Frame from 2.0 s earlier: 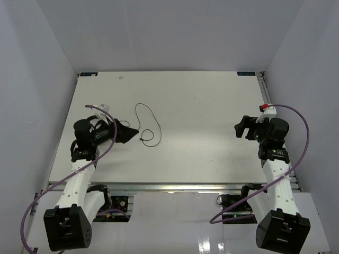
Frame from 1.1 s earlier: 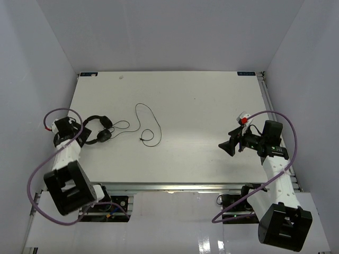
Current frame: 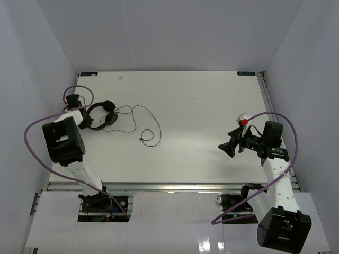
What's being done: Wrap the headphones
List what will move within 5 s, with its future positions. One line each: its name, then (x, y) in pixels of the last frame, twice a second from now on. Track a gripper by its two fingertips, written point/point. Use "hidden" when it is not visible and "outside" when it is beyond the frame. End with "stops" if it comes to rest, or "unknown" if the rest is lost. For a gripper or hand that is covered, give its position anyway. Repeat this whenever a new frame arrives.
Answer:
black headphones: (103, 115) (135, 123) (137, 124) (137, 124) (139, 123) (141, 121) (137, 115) (140, 106) (139, 105) (138, 114) (140, 130)
thin black headphone cable: (140, 123) (151, 129) (151, 130) (151, 130) (153, 126) (155, 135) (155, 136) (157, 132) (157, 131) (161, 127) (169, 119)
robot's left gripper: (90, 126)/(90, 126) (121, 131)/(121, 131) (117, 126)/(125, 124) (118, 125)/(123, 124) (122, 125)/(122, 125) (122, 123)/(122, 123) (116, 115)/(116, 115) (119, 109)/(119, 109) (120, 109)/(120, 109) (119, 114)/(119, 114) (121, 132)/(121, 132)
robot's right gripper: (218, 145)/(227, 134) (218, 145)/(227, 134) (219, 145)/(228, 135) (219, 145)/(228, 135) (219, 145)/(228, 135) (194, 149)/(196, 132) (170, 141)/(168, 124) (154, 144)/(156, 127) (149, 136)/(150, 134) (162, 115)/(162, 115) (182, 77)/(182, 77)

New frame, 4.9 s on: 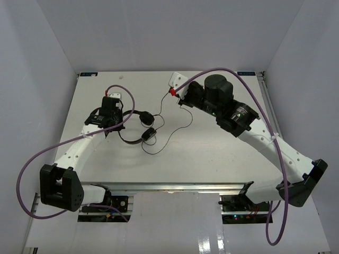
black headphones: (138, 126) (149, 143) (154, 142) (136, 113) (143, 81) (151, 70) (158, 75) (156, 70) (141, 49) (130, 39) (140, 71)
thin black headphone cable: (166, 122) (180, 108) (183, 110) (186, 111) (181, 116) (179, 117) (180, 119) (181, 118) (176, 110) (175, 107) (184, 107)
robot's left gripper: (119, 126)/(119, 126) (130, 137)/(130, 137) (139, 136)/(139, 136) (116, 110)/(116, 110) (108, 65)/(108, 65) (125, 70)/(125, 70) (133, 74)/(133, 74) (136, 73)/(136, 73) (133, 57)/(133, 57) (109, 46)/(109, 46) (116, 64)/(116, 64)
robot's right gripper: (175, 88)/(175, 88) (199, 52)/(199, 52) (211, 56)/(211, 56) (220, 73)/(220, 73) (226, 97)/(226, 97) (209, 112)/(217, 97) (187, 111)/(191, 96) (175, 128)/(173, 109) (177, 140)/(176, 132) (179, 138)/(179, 137) (194, 99)/(194, 99)

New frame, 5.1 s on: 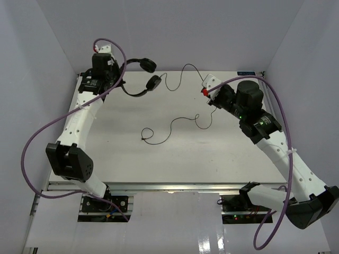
black headphones: (141, 76) (160, 115) (174, 140) (182, 149) (183, 151) (186, 150) (191, 152) (193, 144) (193, 132) (199, 114) (203, 87)
thin black headphone cable: (185, 107) (188, 111) (194, 113) (200, 113) (202, 110) (201, 110) (201, 113) (198, 114) (194, 115) (185, 117) (183, 116)
robot's left gripper: (122, 79)/(122, 79) (152, 119)/(152, 119) (165, 128)/(165, 128) (172, 135)/(172, 135) (170, 138)/(170, 138) (176, 136)/(176, 136) (183, 137)/(183, 137) (182, 130)/(182, 130) (178, 116)/(178, 116) (183, 99)/(183, 99) (180, 74)/(180, 74)
robot's right gripper: (206, 88)/(206, 88) (207, 67)/(207, 67) (206, 66)/(206, 66) (210, 66)/(211, 66) (212, 61)/(212, 60) (208, 55)/(209, 54) (204, 60)/(204, 60) (205, 70)/(205, 70) (209, 77)/(209, 76) (191, 95)/(191, 95) (179, 102)/(179, 102)

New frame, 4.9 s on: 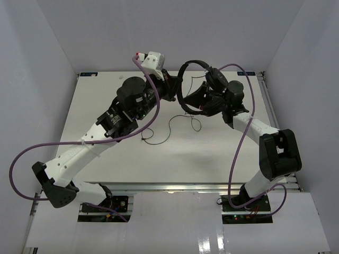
black headphones: (203, 88) (199, 76) (191, 67) (169, 54) (145, 49) (138, 73) (145, 101) (153, 116) (162, 125) (166, 106) (166, 88)
thin black headphone cable: (183, 115) (182, 117) (180, 117) (173, 110) (162, 107) (161, 110) (163, 122) (162, 126) (169, 121) (166, 118) (164, 112)
robot's left gripper: (182, 78)/(182, 78) (176, 68)/(176, 68) (166, 63)/(166, 63) (143, 53)/(143, 53) (124, 52)/(124, 52) (110, 68)/(110, 68) (124, 100)/(124, 100) (135, 112)/(135, 112) (148, 119)/(148, 119) (150, 105)/(150, 105) (146, 75)/(146, 75)
robot's right gripper: (182, 100)/(182, 100) (178, 103)/(178, 103) (175, 113)/(175, 112) (167, 126)/(167, 124) (161, 137)/(160, 136) (155, 125)/(155, 125) (160, 109)/(160, 109) (170, 100)/(170, 99) (173, 87)/(173, 87) (171, 99)/(172, 99) (149, 114)/(149, 112)

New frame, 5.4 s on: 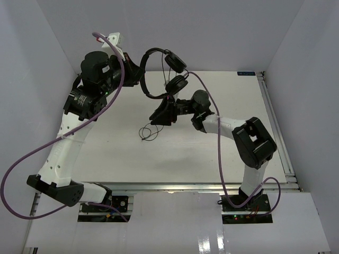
black headphones: (165, 73) (163, 65) (162, 63) (159, 62) (158, 63) (157, 63) (158, 64) (153, 62) (154, 72) (157, 90) (159, 97)
thin black headphone cable: (162, 106) (161, 102) (163, 100) (163, 100) (162, 100) (160, 100) (159, 101) (159, 102) (159, 107) (165, 109) (170, 110)
robot's left gripper: (144, 70)/(144, 70) (141, 61)/(141, 61) (140, 60)/(140, 60) (137, 60)/(137, 60) (136, 61)/(136, 61) (135, 61)/(135, 61) (136, 62)/(136, 62) (132, 62)/(132, 62) (134, 68)/(134, 68) (138, 93)/(138, 93) (143, 95)/(143, 95)
robot's right gripper: (150, 123)/(149, 119) (157, 139)/(153, 131) (165, 131)/(166, 119) (170, 129)/(173, 117) (171, 121)/(175, 110) (166, 125)/(175, 117) (160, 124)/(161, 123) (167, 126)/(167, 126) (170, 136)/(170, 136) (179, 99)/(179, 99) (179, 96)/(179, 96)

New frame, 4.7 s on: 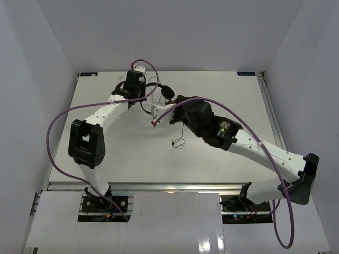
black headphones: (158, 97) (159, 102) (156, 120) (159, 136) (157, 106) (160, 71) (153, 37) (139, 26) (134, 47) (136, 76) (144, 103)
thin black headphone cable: (168, 108) (172, 108) (181, 99) (183, 104) (190, 93) (191, 91) (182, 85) (172, 83) (166, 93) (171, 101) (177, 110)
robot's left gripper: (142, 96)/(142, 96) (143, 98)/(143, 98) (140, 114)/(140, 114) (146, 131)/(146, 131) (137, 97)/(137, 97) (137, 68)/(137, 68) (130, 42)/(130, 42) (116, 34)/(116, 34) (111, 54)/(111, 54) (114, 77)/(114, 77) (131, 107)/(131, 107)
robot's right gripper: (178, 96)/(178, 96) (189, 89)/(189, 88) (209, 61)/(209, 61) (215, 56)/(215, 56) (221, 73)/(221, 73) (193, 96)/(193, 96) (184, 111)/(185, 111) (178, 119)/(178, 119) (178, 127)/(178, 127) (182, 112)/(182, 112) (181, 88)/(181, 88)

